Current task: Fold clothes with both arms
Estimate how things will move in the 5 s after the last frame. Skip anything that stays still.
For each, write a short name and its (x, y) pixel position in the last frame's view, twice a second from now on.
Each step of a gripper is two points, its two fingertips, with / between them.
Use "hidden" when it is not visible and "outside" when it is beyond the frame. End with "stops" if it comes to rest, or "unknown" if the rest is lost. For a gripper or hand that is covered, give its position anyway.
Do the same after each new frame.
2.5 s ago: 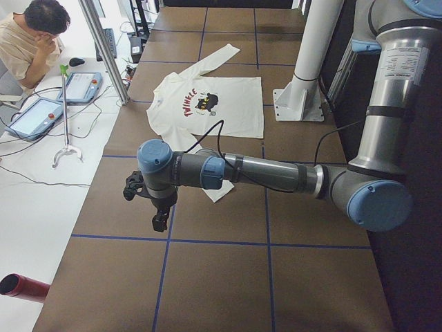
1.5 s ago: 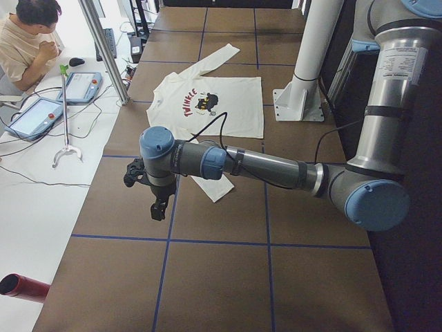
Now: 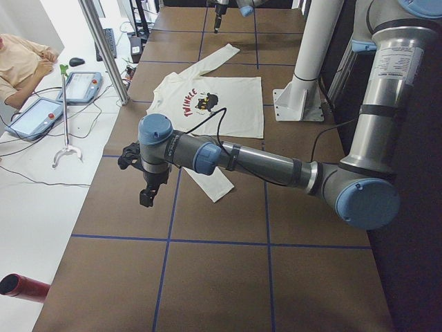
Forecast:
robot's right gripper: (215, 33)/(215, 29) (223, 44)/(223, 41) (227, 46)/(227, 43) (227, 46)/(227, 44) (227, 46)/(227, 46) (227, 47)/(227, 43) (227, 47)/(227, 44) (226, 46)/(226, 46) (223, 44)/(223, 44) (203, 41)/(203, 41) (183, 32)/(183, 32)

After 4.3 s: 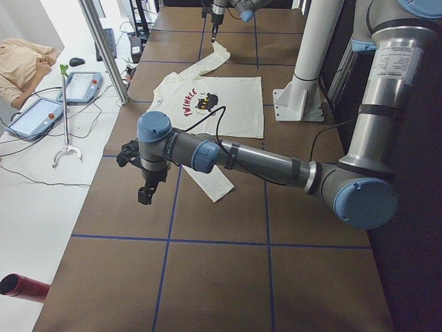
robot's left gripper: (149, 203)/(162, 182) (149, 202)/(162, 182) (149, 203)/(162, 182) (149, 204)/(162, 183) (150, 205)/(163, 185) (150, 206)/(163, 185) (144, 197)/(159, 178) (128, 180)/(149, 166) (157, 179)/(173, 166) (189, 191)/(205, 179) (211, 193)/(225, 183)
robot's right gripper: (213, 43)/(213, 43) (191, 35)/(191, 35) (175, 35)/(175, 35) (176, 69)/(176, 69) (178, 99)/(178, 99) (177, 105)/(178, 104) (173, 102)/(178, 94) (166, 75)/(171, 66) (168, 42)/(168, 35) (182, 23)/(180, 17) (190, 21)/(188, 15)

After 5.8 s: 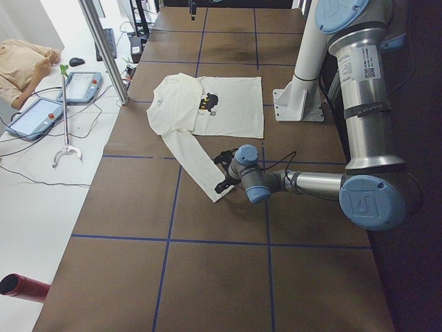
cream long-sleeve shirt with cat print: (204, 114) (204, 113) (204, 113) (204, 111) (204, 109) stops
robot's left gripper: (219, 192)/(234, 182) (224, 187)/(227, 185) (215, 178)/(215, 178) (179, 144)/(180, 144) (164, 92)/(164, 91) (176, 65)/(176, 65) (187, 71)/(187, 71) (191, 66)/(192, 65) (190, 68)/(197, 59) (173, 78)/(182, 68) (148, 102)/(161, 93)
robot's right gripper: (193, 21)/(191, 15) (193, 20)/(191, 14) (193, 20)/(192, 14) (194, 20)/(192, 14) (194, 20)/(192, 14) (194, 20)/(192, 14) (194, 20)/(192, 14) (194, 20)/(192, 14) (193, 20)/(191, 14) (188, 28)/(186, 22) (181, 48)/(181, 40)

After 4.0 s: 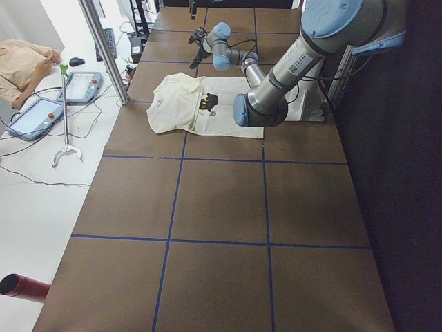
robot's left gripper: (190, 68)/(197, 59) (173, 78)/(183, 68) (148, 101)/(162, 93) (128, 125)/(144, 117) (128, 130)/(145, 121) (128, 132)/(145, 123) (129, 133)/(145, 123) (129, 133)/(146, 124) (130, 130)/(146, 120) (132, 127)/(148, 117) (132, 126)/(148, 116)
robot's right gripper: (193, 20)/(191, 14) (188, 27)/(186, 22) (181, 48)/(181, 40) (186, 75)/(186, 64) (194, 87)/(191, 77) (198, 89)/(193, 80) (198, 88)/(194, 81) (194, 84)/(193, 82) (190, 79)/(190, 79) (188, 72)/(188, 72) (190, 75)/(189, 68)

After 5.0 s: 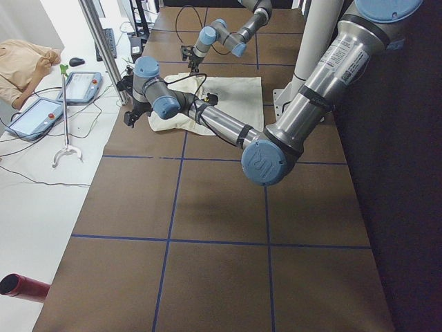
robot's left gripper: (132, 127)/(148, 116) (149, 126)/(163, 115) (189, 120)/(197, 105) (223, 119)/(224, 108) (248, 127)/(247, 116) (254, 136)/(253, 127) (256, 138)/(255, 129) (257, 139)/(257, 130) (258, 139)/(258, 131) (259, 139)/(259, 133) (261, 137)/(261, 134)
robot's right gripper: (190, 75)/(189, 68) (193, 70)/(193, 61) (211, 68)/(214, 62) (234, 72)/(238, 68) (241, 72)/(245, 68) stops

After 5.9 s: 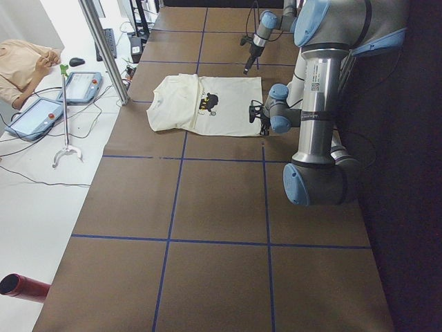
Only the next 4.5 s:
cream long-sleeve shirt with cat print: (205, 105) (205, 105) (205, 104) (205, 104) (205, 104) (205, 103) (204, 100) (205, 98) (213, 98) (222, 98)
robot's left gripper: (261, 134)/(261, 134) (261, 132)/(261, 131) (261, 130)/(261, 130) (261, 130)/(261, 130) (261, 130)/(261, 130) (261, 130)/(261, 129) (261, 123)/(261, 123) (252, 97)/(252, 96) (264, 78)/(264, 78) (258, 81)/(258, 80)
robot's right gripper: (245, 74)/(249, 69) (255, 78)/(257, 72) (256, 79)/(258, 75) (258, 79)/(259, 77) (258, 80)/(259, 77) (258, 79)/(259, 79) (256, 75)/(256, 75) (253, 52)/(253, 52) (271, 43)/(271, 42) (260, 40)/(260, 40)

